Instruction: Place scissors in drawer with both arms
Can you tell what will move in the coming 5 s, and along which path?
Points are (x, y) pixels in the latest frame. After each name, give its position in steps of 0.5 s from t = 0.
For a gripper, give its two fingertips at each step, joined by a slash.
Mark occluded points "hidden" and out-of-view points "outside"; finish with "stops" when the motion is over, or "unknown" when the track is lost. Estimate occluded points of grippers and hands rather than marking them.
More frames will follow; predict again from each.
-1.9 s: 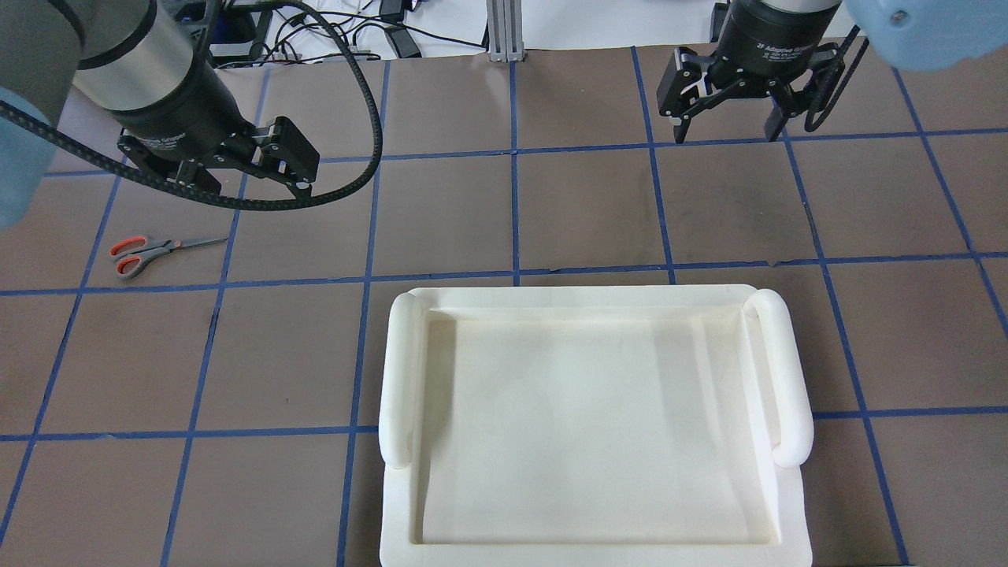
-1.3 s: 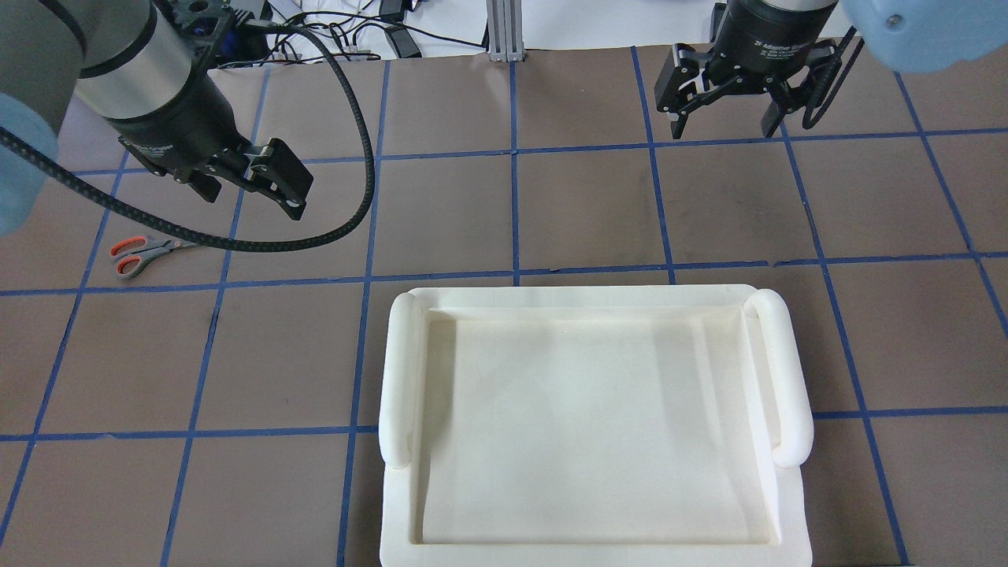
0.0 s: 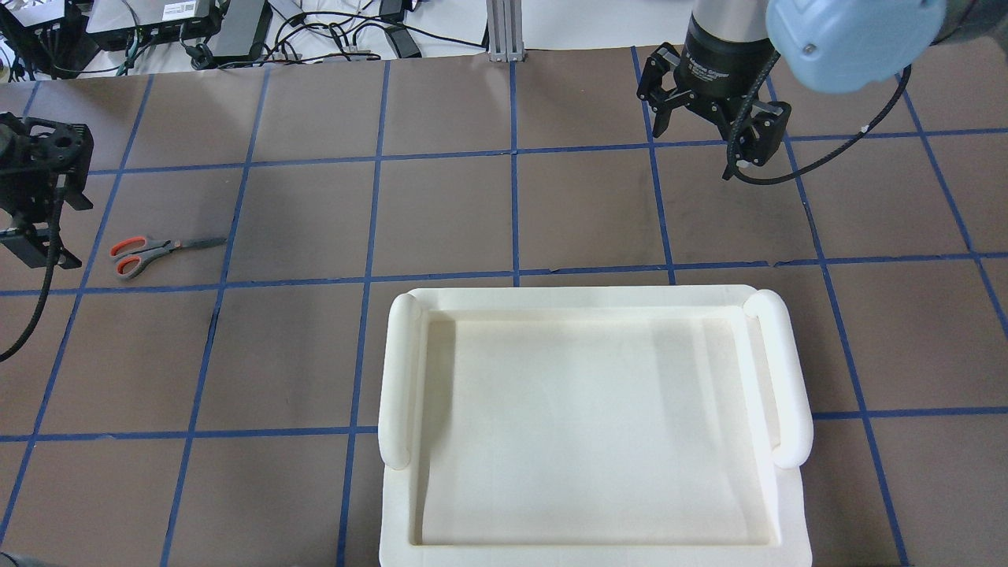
robot's left gripper: (88, 210)/(77, 264) (118, 205)/(110, 255) (141, 223)/(133, 269) (153, 219)/(149, 263) (163, 218)/(159, 262) (167, 223)/(162, 264) (165, 228)/(161, 268) (170, 231)/(166, 267) (172, 235)/(169, 262) stops
robot's right gripper: (665, 133)/(730, 171) (613, 159)/(659, 203) (581, 179)/(616, 225) (569, 190)/(598, 237) (560, 206)/(582, 253) (550, 218)/(567, 265) (546, 240)/(560, 286) (554, 266)/(567, 309) (554, 275)/(566, 317) (554, 278)/(566, 319) (555, 283)/(567, 323)

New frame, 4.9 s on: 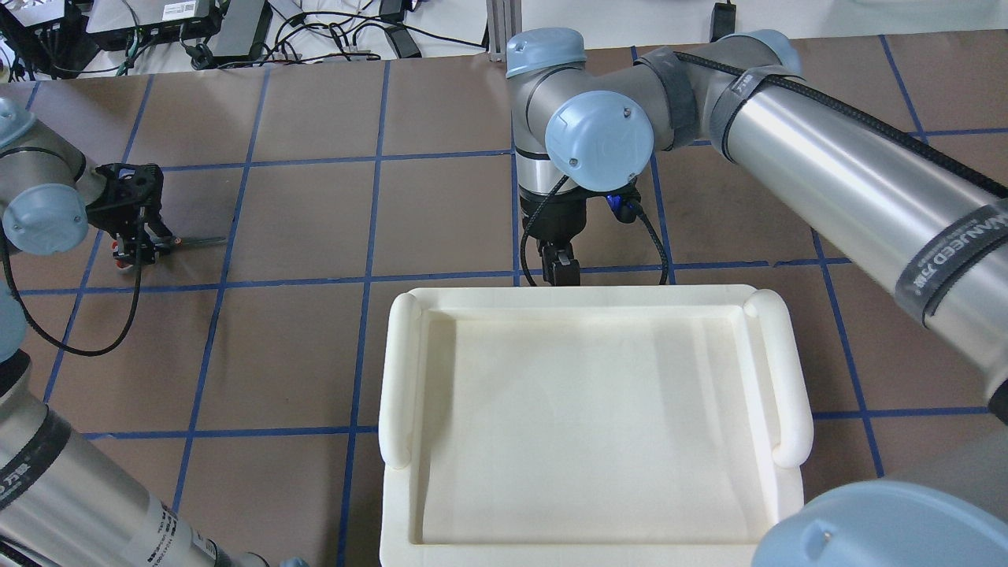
orange-handled scissors: (161, 249) (162, 233) (163, 217) (148, 209) (158, 199) (220, 191) (226, 190) stops
wooden drawer with white handle: hidden hidden hidden hidden (562, 350) (562, 336) (561, 324) (560, 314) (558, 305) (557, 297) (560, 289)
robot's left gripper: (173, 239)/(171, 256) (174, 230)/(171, 247) (176, 210)/(173, 228) (162, 200)/(157, 219) (172, 193)/(165, 214) (230, 183)/(223, 204) (241, 182)/(234, 203) stops
robot's right gripper: (555, 282)/(567, 322) (554, 285)/(567, 325) (555, 289)/(566, 328) (552, 283)/(564, 322) (545, 259)/(559, 301) (537, 240)/(556, 283) (535, 221)/(555, 264) (534, 213)/(553, 257) (531, 203)/(550, 246) (529, 196)/(548, 239) (533, 189)/(551, 231)

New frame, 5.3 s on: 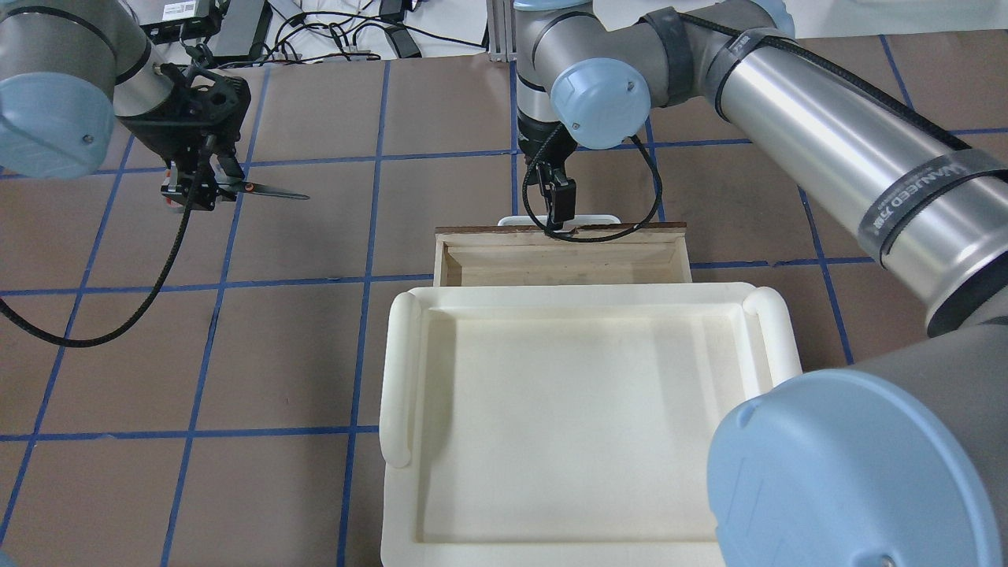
orange-handled scissors: (230, 189) (230, 189) (230, 189) (230, 189) (230, 189) (230, 189) (237, 182) (251, 176) (317, 187) (412, 213) (501, 243)
wooden drawer with white handle: (562, 283) (565, 278) (565, 272) (565, 270) (565, 263) stops
robot's left gripper: (242, 182)/(235, 203) (242, 182)/(235, 203) (243, 182)/(235, 203) (243, 183)/(235, 204) (242, 183)/(235, 204) (242, 183)/(235, 204) (248, 177)/(241, 199) (263, 168)/(257, 191) (321, 174)/(318, 197) (429, 208)/(429, 232) (511, 235)/(512, 258)
robot's right gripper: (538, 185)/(556, 227) (542, 178)/(560, 221) (540, 173)/(559, 215) (543, 170)/(562, 212) (543, 164)/(562, 205) (543, 162)/(562, 203) (544, 161)/(564, 202) (553, 141)/(576, 184) (586, 104)/(636, 142) (663, 88)/(739, 106) (700, 91)/(786, 92)

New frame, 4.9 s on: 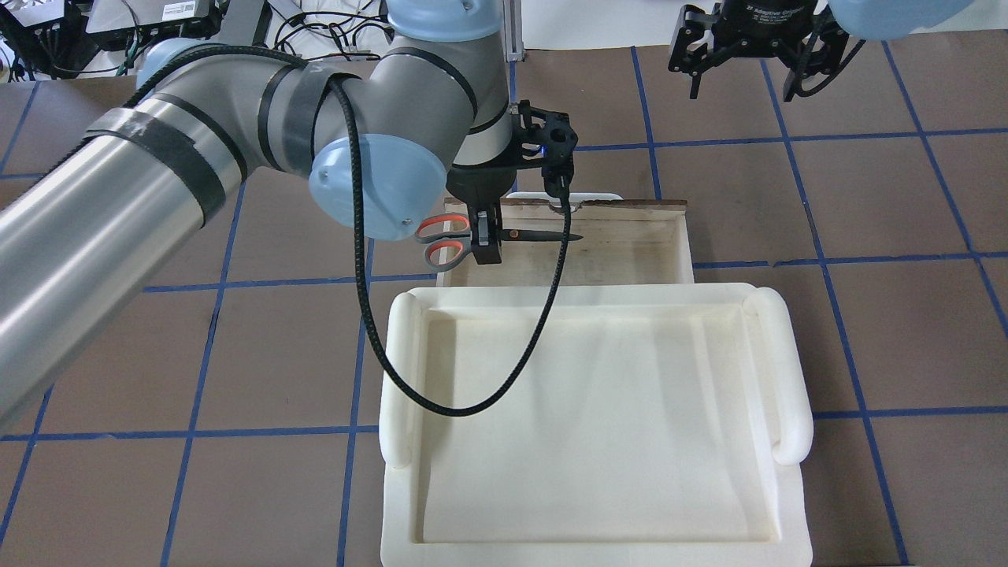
orange-handled scissors: (490, 238) (534, 258) (537, 271) (534, 280) (534, 284) stops
robot's left gripper: (491, 229)/(492, 253) (539, 252)/(540, 275) (542, 265)/(542, 288) (537, 276)/(537, 299) (537, 284)/(536, 306) (538, 279)/(538, 308) (537, 257)/(538, 297) (487, 191)/(492, 229) (368, 165)/(402, 200) (232, 168)/(311, 187) (195, 181)/(281, 183)
robot's right gripper: (697, 91)/(783, 94) (691, 93)/(777, 94) (665, 108)/(748, 106) (666, 109)/(749, 106) (669, 109)/(752, 106) (678, 110)/(762, 106) (680, 113)/(763, 109) (679, 115)/(762, 110) (677, 118)/(760, 114) stops

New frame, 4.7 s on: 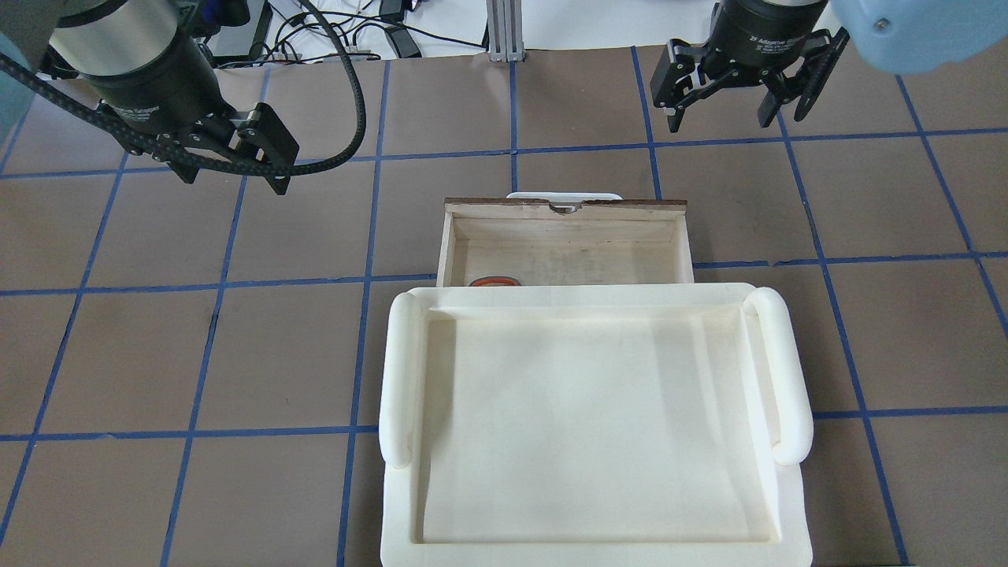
robot's left gripper: (203, 178)/(285, 188) (194, 188)/(282, 185) (194, 198)/(282, 192) stops

